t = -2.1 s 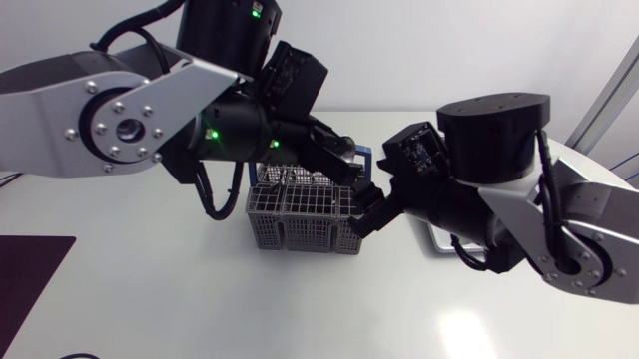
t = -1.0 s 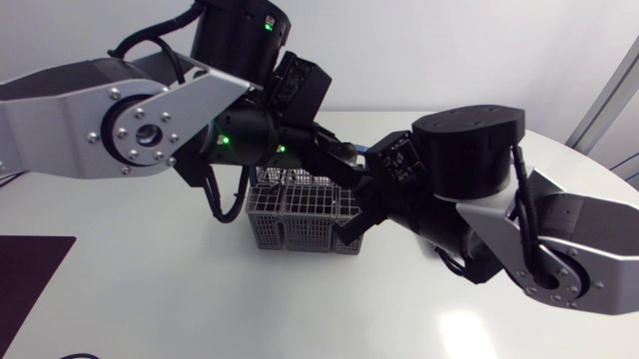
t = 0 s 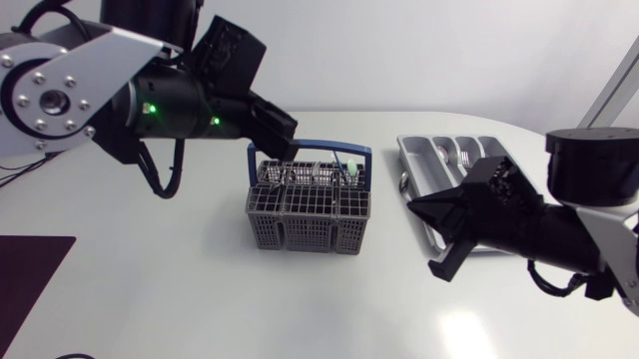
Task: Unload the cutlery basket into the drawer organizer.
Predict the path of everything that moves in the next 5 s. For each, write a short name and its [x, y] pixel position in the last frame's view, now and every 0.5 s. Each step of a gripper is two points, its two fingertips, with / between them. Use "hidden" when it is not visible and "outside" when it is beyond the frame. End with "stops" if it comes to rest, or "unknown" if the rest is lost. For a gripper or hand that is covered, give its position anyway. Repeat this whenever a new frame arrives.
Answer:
small metal spoon: [415, 204] [459, 220] [493, 217] [511, 218] [507, 234] [506, 238] [506, 237] hidden hidden hidden [506, 237]
metal spoon: [279, 201] [279, 201] hidden hidden hidden hidden hidden hidden hidden hidden [279, 179]
robot's left gripper: [272, 118]/[304, 141] [263, 159]/[288, 187] [261, 171]/[284, 198] [261, 174]/[284, 202] [262, 182]/[284, 210] [260, 178]/[283, 206] [262, 187]/[285, 214] [264, 179]/[287, 206] [271, 182]/[287, 201] [275, 190]/[279, 195] [269, 162]/[273, 167]
robot's right gripper: [408, 208]/[410, 205] [452, 219]/[453, 217] [483, 218]/[484, 216] [501, 220]/[502, 218] [505, 226]/[505, 212] [496, 205]/[504, 178] [470, 216]/[485, 190] [449, 233]/[464, 209] [447, 233]/[463, 208] stops

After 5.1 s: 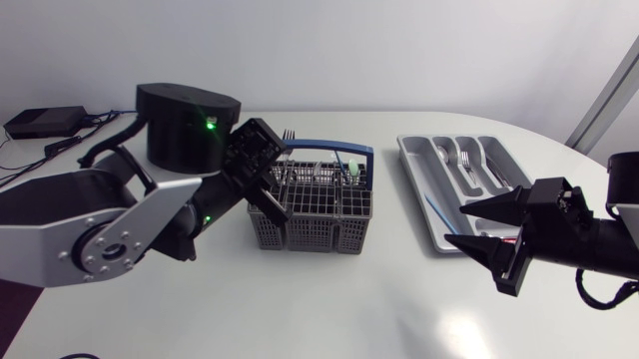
metal spoon: [279, 179] [288, 150] [350, 155] [367, 174] [368, 174] [369, 174] [376, 185] [429, 192] [490, 201] [506, 220] [512, 238]
robot's left gripper: [268, 156]/[273, 162] [279, 133]/[285, 139] [341, 137]/[346, 141] [350, 155]/[356, 158] [352, 156]/[358, 159] [354, 155]/[359, 158] [335, 147]/[361, 160] [295, 104]/[333, 120] [279, 135]/[313, 156] [275, 148]/[307, 170] [270, 147]/[303, 170]
robot's right gripper: [442, 238]/[458, 210] [430, 229]/[451, 199] [387, 210]/[415, 176] [362, 195]/[382, 172] [357, 175]/[366, 165] [358, 173]/[361, 169] [359, 182]/[360, 180] [414, 190]/[416, 188] [479, 196]/[480, 194] [491, 217]/[492, 215] [502, 216]/[503, 214]

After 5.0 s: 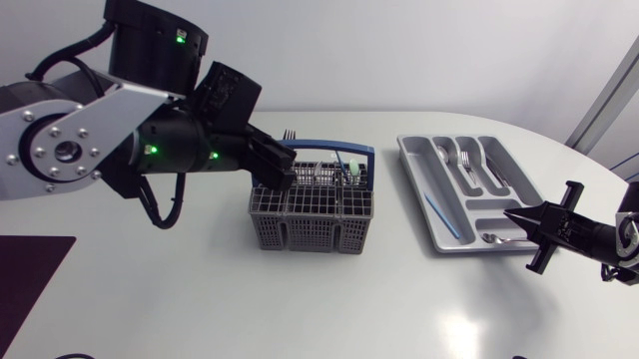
grey cutlery basket with blue handle: [312, 202] [312, 202] [312, 202] [312, 202] [312, 203] [313, 207] [314, 206] [307, 211] [300, 214] stops
green plastic spoon: [352, 182] [352, 182] [352, 182] [352, 182] [352, 182] hidden [357, 204] [339, 224] [323, 238] stops
thin blue chopstick: [345, 177] [345, 177] [345, 177] [345, 177] [346, 179] [348, 187] [350, 187] [338, 201] [328, 212] stops
metal fork: [288, 162] [288, 162] [288, 162] [288, 162] [292, 161] [309, 159] [313, 158] [320, 163] [323, 168] stops
whitish spoon: [318, 181] [318, 181] [318, 181] [318, 181] [319, 182] [326, 187] [328, 187] [323, 195] [318, 203] stops
robot's left gripper: [270, 147]/[303, 170] [263, 156]/[294, 183] [250, 217]/[273, 252] [257, 238]/[270, 261] [262, 235]/[266, 242] [254, 210]/[258, 215] [244, 190]/[248, 194] [257, 174]/[262, 177] [267, 162]/[271, 165] [236, 163]/[243, 168] [237, 187]/[243, 194]
robot's right gripper: [502, 216]/[503, 214] [485, 193]/[493, 182] [418, 151]/[430, 138] [373, 153]/[380, 148] [357, 163]/[360, 162] [349, 184]/[351, 182] [380, 186]/[383, 184] [359, 207]/[362, 205] [346, 221]/[348, 218] [348, 218]/[358, 207] [326, 222]/[339, 212]

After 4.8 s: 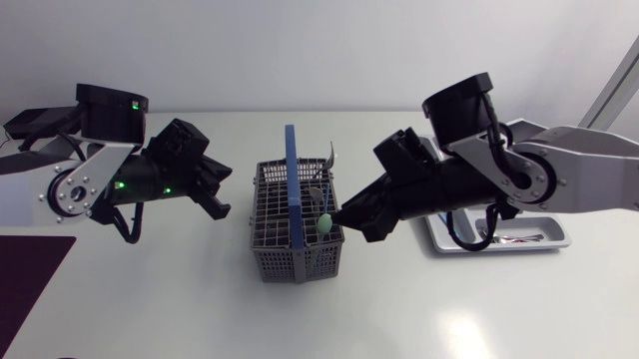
green plastic spoon: [321, 239] [321, 239] [321, 239] [321, 239] [322, 234] [328, 222] [397, 191] [485, 189] [521, 213] [510, 230] [512, 232]
robot's left gripper: [231, 177]/[237, 183] [241, 195]/[246, 203] [244, 201]/[250, 209] [247, 204]/[252, 212] [248, 205]/[254, 213] [251, 208]/[257, 217] [252, 210]/[258, 219] [250, 211]/[256, 220] [248, 211]/[253, 220] [245, 217]/[250, 226] [252, 237]/[257, 247]
robot's right gripper: [331, 222]/[343, 210] [324, 227]/[337, 217] [319, 232]/[331, 223] [320, 226]/[325, 222] [322, 219]/[324, 217] [330, 213]/[331, 212] [405, 167]/[406, 166] [506, 193]/[508, 193] [527, 215]/[529, 215] [492, 218]/[510, 212] [428, 191]/[452, 180]

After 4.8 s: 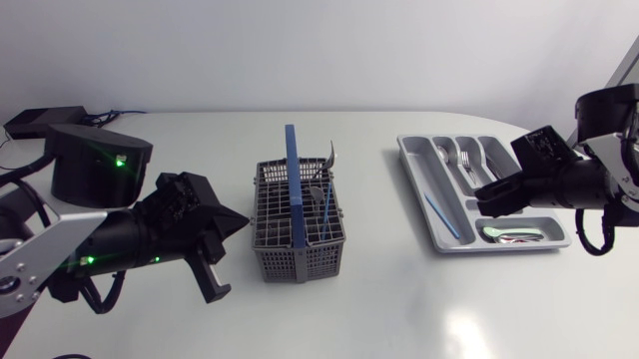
thin blue chopstick: [326, 212] [326, 212] [326, 212] [326, 212] [326, 215] [326, 217] [341, 205] [355, 193] [451, 186] [472, 201] [457, 205]
robot's left gripper: [247, 228]/[252, 238] [260, 254]/[264, 265] [264, 275]/[267, 286] [262, 287]/[265, 297] [274, 275]/[276, 284] [280, 275]/[282, 284] [272, 267]/[274, 275] [268, 264]/[270, 272] [262, 264]/[264, 273] [253, 267]/[256, 276] [247, 269]/[250, 278]
robot's right gripper: [473, 198]/[498, 188] [363, 189]/[385, 179] [328, 209]/[348, 199] [320, 212]/[336, 204] [319, 211]/[330, 205] [320, 210]/[323, 208] [323, 193]/[324, 192] [370, 169]/[371, 169] [477, 155]/[479, 155] [482, 189]/[483, 188] [443, 179]/[444, 178]

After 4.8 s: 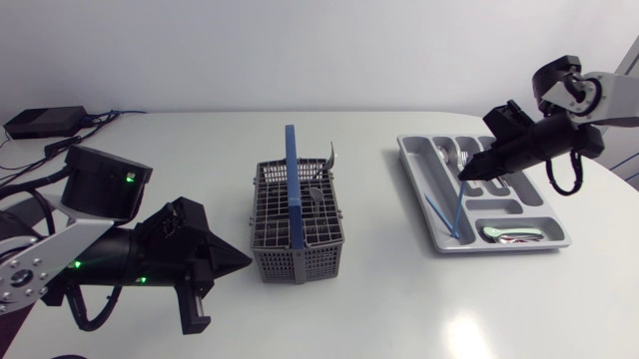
grey cutlery basket with blue handle: [298, 214] [298, 214] [298, 214] [296, 214] [292, 214] [287, 209] [283, 204] [281, 205] [292, 215] [297, 222] [299, 224]
thin blue chopstick: [459, 204] [453, 207] [447, 210] stops
metal fork: [323, 169] [323, 169] [323, 169] [323, 171] [323, 176] [319, 173] [315, 170] [315, 171] [330, 189] [329, 211] [329, 219]
whitish spoon: [316, 203] [316, 203] [316, 203] [316, 204] [316, 205] [312, 201] [308, 197] [307, 198] [313, 212] [302, 225] [298, 230]
robot's left gripper: [250, 270]/[252, 279] [249, 271]/[251, 279] [254, 295]/[256, 304] [268, 290]/[269, 298] [264, 275]/[266, 281] [248, 259]/[251, 265] [250, 262]/[253, 268] [244, 259]/[247, 266] [241, 251]/[244, 257] [240, 224]/[243, 229] [212, 201]/[215, 206]
robot's right gripper: [458, 180]/[459, 180] [434, 183]/[438, 182] [386, 151]/[399, 148] [330, 156]/[332, 156] [326, 169]/[327, 169] [340, 170]/[341, 170] [334, 151]/[334, 151] [316, 154]/[317, 154] [339, 172]/[339, 172] [356, 213]/[356, 213] [387, 190]/[393, 186]

